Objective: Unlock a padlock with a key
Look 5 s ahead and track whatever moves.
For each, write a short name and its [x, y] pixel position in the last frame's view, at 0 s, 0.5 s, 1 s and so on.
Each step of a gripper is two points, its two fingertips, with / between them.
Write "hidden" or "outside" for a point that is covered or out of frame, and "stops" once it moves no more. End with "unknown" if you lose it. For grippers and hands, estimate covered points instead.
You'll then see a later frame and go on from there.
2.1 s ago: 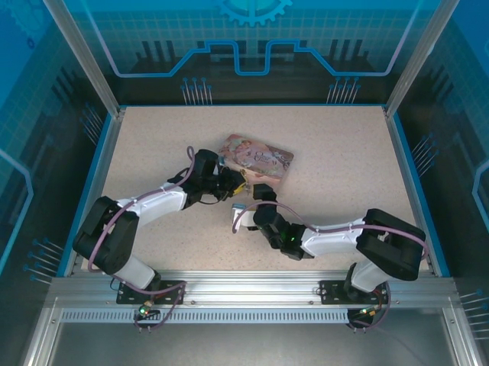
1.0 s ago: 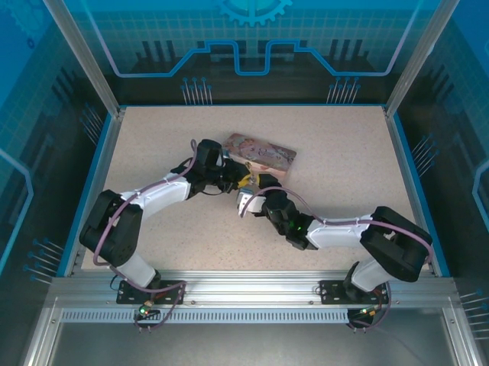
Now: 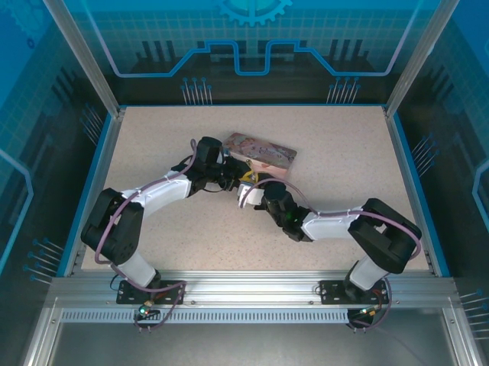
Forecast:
small blue padlock: [252, 175] [251, 174] [251, 174] [251, 177] [251, 179] [250, 181] [246, 181] stops
small silver key: [254, 179] hidden hidden hidden [254, 184] [253, 187] [244, 186] [242, 186] [240, 185] [239, 185] hidden
robot's left gripper: [249, 173]/[251, 170] [249, 172]/[251, 169] [249, 172]/[250, 168] [250, 175]/[252, 171] [250, 178]/[252, 175] [248, 181]/[250, 178] [249, 175]/[249, 175] [246, 174]/[247, 173] [218, 183]/[229, 179] [224, 181]/[237, 179] [229, 179]/[242, 179]
robot's right gripper: [255, 181]/[259, 174] [256, 176]/[257, 173] [256, 174]/[257, 173] [258, 178]/[259, 177] [258, 182]/[258, 182] [256, 185]/[256, 185] [261, 190]/[267, 186] [268, 190]/[275, 186] [280, 175]/[294, 174] [279, 165]/[299, 169] [272, 157]/[292, 164]

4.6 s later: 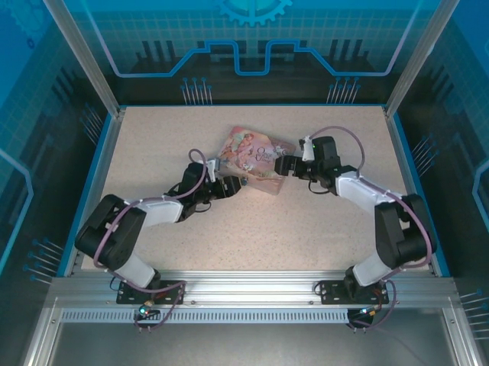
small silver key: [239, 185] hidden hidden hidden hidden hidden hidden hidden [257, 188] [253, 185] [251, 180]
robot's left gripper: [225, 181]/[238, 179] [228, 180]/[242, 179] [228, 179]/[243, 180] [231, 180]/[245, 182] [234, 176]/[248, 180] [241, 177]/[249, 180] [247, 179]/[253, 181] [253, 179]/[259, 181] [254, 180]/[255, 180] [247, 178]/[248, 177] [244, 174]/[245, 173]
robot's right gripper: [278, 163]/[297, 168] [273, 157]/[293, 163] [256, 141]/[280, 138] [251, 153]/[274, 145] [250, 153]/[274, 145] [250, 153]/[274, 145] [251, 153]/[275, 145] [250, 154]/[274, 146] [250, 155]/[274, 147] [266, 170]/[290, 155] [262, 199]/[276, 186]

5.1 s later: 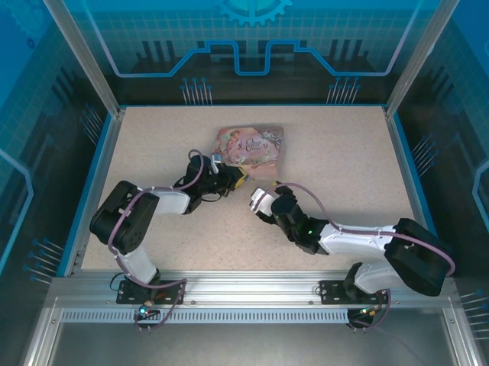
robot's right gripper: [262, 199]/[275, 185] [256, 189]/[267, 173] [251, 185]/[259, 171] [250, 181]/[254, 174] [251, 181]/[251, 181] [248, 186]/[248, 186] [238, 195]/[238, 195] [255, 193]/[265, 184] [249, 198]/[258, 184] [250, 194]/[258, 180] [251, 194]/[260, 179]

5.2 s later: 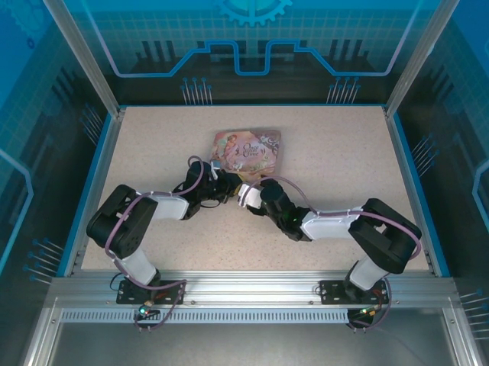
small blue padlock: [242, 180] hidden hidden hidden hidden [243, 181] [245, 181] [244, 187] [244, 187] [248, 185] [252, 184]
robot's left gripper: [243, 180]/[243, 178] [243, 179]/[243, 178] [243, 179]/[244, 178] [243, 179]/[244, 177] [243, 180]/[244, 179] [241, 178]/[242, 177] [243, 178]/[244, 177] [229, 200]/[237, 191] [179, 170]/[194, 156] [206, 162]/[220, 151] [216, 168]/[229, 159]
robot's right gripper: [252, 193]/[261, 179] [248, 190]/[255, 178] [249, 186]/[252, 180] [251, 183]/[251, 183] [249, 187]/[249, 187] [247, 184]/[248, 184] [259, 200]/[270, 194] [271, 194]/[285, 188] [258, 203]/[272, 197] [276, 175]/[297, 178] [267, 151]/[286, 155]

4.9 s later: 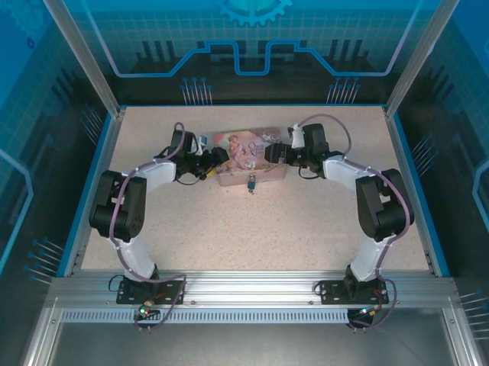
robot's left gripper: [215, 167]/[229, 158] [208, 154]/[222, 147] [229, 151]/[241, 145] [233, 154]/[244, 148] [233, 155]/[245, 149] [234, 155]/[245, 149] [234, 155]/[245, 149] [233, 156]/[245, 150] [231, 158]/[243, 153] [234, 160]/[245, 155] [234, 161]/[246, 156]
robot's right gripper: [266, 152]/[285, 156] [294, 157]/[312, 160] [264, 195]/[273, 197] [258, 187]/[264, 189] [255, 183]/[260, 185] [252, 185]/[255, 186] [252, 185]/[256, 186] [253, 183]/[254, 184] [255, 182]/[256, 183] [259, 182]/[259, 183] [261, 181]/[262, 182]

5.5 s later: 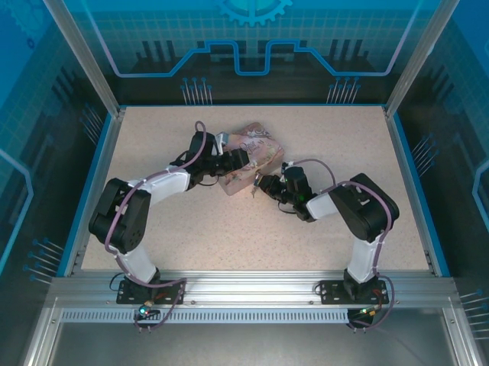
pink illustrated tin box: [248, 158] [248, 158] [248, 158] [248, 158] [248, 158] [246, 159] [245, 159] [245, 159] [242, 160] [239, 162] [236, 163]
small blue padlock: [258, 181] [258, 181] [258, 181] [257, 180] [257, 180] [258, 180] [259, 179] [272, 170] [276, 182] [277, 202] [277, 217]
small silver key: [254, 191] [255, 192] [256, 193] [255, 192] [254, 191] [254, 190] [255, 188] [267, 175] [274, 188] [278, 208] [282, 225]
robot's left gripper: [235, 162]/[248, 157] [235, 162]/[248, 157] [235, 162]/[248, 157] [235, 162]/[248, 157] [235, 163]/[247, 158] [234, 165]/[247, 162] [235, 167]/[250, 164] [237, 168]/[252, 166] [225, 168]/[245, 163] [196, 158]/[216, 151] [173, 165]/[194, 156]
robot's right gripper: [261, 180]/[262, 182] [259, 181]/[263, 185] [261, 181]/[264, 184] [258, 179]/[261, 181] [260, 179]/[260, 179] [261, 179]/[261, 179] [263, 178]/[263, 178] [273, 169]/[273, 169] [283, 163]/[284, 163] [274, 214]/[275, 214] [288, 204]/[300, 209]

